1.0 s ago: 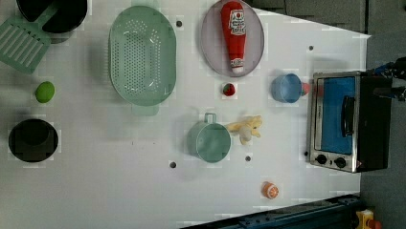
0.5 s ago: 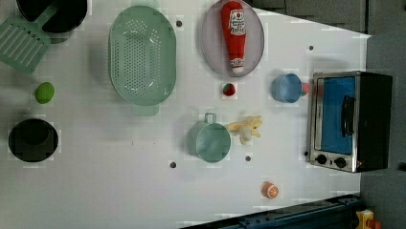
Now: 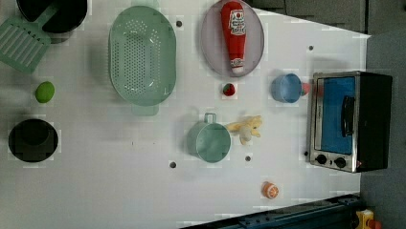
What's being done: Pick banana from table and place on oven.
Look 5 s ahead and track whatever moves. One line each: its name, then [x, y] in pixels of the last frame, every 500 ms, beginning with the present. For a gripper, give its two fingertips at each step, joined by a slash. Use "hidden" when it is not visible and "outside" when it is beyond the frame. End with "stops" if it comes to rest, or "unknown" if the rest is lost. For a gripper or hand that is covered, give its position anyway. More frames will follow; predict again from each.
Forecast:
peeled toy banana: [246, 128] [246, 128] [246, 128] [246, 128] [248, 127] [250, 122] [259, 113] [317, 110] [374, 111] [397, 114] [404, 116]
black robot gripper: outside outside outside [249, 114]/[266, 130] [244, 120]/[259, 131] [242, 122]/[254, 128] [252, 113]/[261, 117] [309, 108]/[319, 113] [365, 109]/[373, 113] [389, 112]/[394, 115] [396, 113]/[402, 116]

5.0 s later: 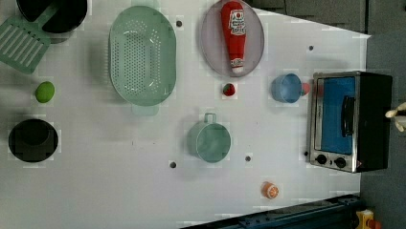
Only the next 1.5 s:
peeled toy banana: [404, 116] [403, 126] [388, 124] [388, 123]
black robot gripper: [396, 113]/[402, 116] [402, 121]/[404, 130] [395, 120]/[404, 139] outside

